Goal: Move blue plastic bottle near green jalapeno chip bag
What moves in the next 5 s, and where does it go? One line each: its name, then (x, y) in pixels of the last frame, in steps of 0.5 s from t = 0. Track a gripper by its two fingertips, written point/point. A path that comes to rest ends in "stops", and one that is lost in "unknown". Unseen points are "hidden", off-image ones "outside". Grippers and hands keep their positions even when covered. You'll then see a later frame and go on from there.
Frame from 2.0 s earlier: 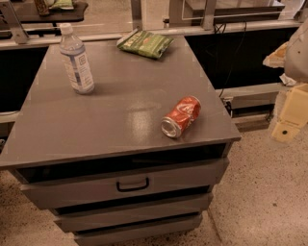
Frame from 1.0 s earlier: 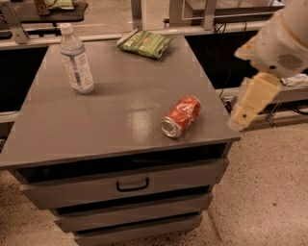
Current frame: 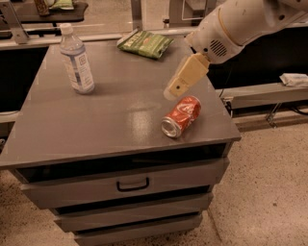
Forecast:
clear plastic bottle with blue label: (77, 61) (77, 61) (77, 61) (77, 61) (77, 61) (77, 61) (77, 61) (77, 62) (100, 54) (126, 44) (141, 37)
robot gripper with yellow fingers: (168, 96)/(169, 84) (152, 93)/(154, 80) (137, 89)/(140, 77) (107, 80)/(112, 69) (88, 78)/(93, 65) (74, 79)/(80, 62) (60, 79)/(66, 59) (64, 74)/(67, 62) (89, 65)/(92, 56) (115, 57)/(118, 48) (129, 51)/(132, 42)

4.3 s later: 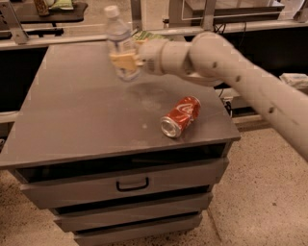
clear plastic bottle with blue label: (121, 46) (136, 40) (150, 33) (162, 29) (170, 28) (177, 27) (179, 29) (178, 33) stops
robot gripper with yellow fingers: (110, 59)/(113, 49) (124, 53)/(127, 44) (139, 47)/(141, 38) (151, 42)/(153, 34) (159, 40)/(160, 33) (167, 38)/(168, 31) (169, 39)/(170, 33) (168, 42)/(169, 35) stops

